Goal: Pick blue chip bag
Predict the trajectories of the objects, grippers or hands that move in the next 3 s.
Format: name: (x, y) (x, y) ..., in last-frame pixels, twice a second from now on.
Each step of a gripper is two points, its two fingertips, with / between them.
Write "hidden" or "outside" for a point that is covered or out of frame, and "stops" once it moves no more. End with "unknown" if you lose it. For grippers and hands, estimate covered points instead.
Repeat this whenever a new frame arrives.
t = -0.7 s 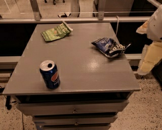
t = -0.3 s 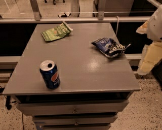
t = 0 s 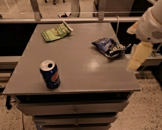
blue chip bag: (110, 47) (110, 47) (110, 47) (110, 46) (109, 44) (107, 43) (105, 42)
robot gripper: (130, 70)/(128, 31) (107, 69)/(108, 35) (99, 65)/(102, 35) (104, 59)/(110, 30) (106, 54)/(111, 31) (107, 50)/(110, 34) (108, 46)/(109, 37)

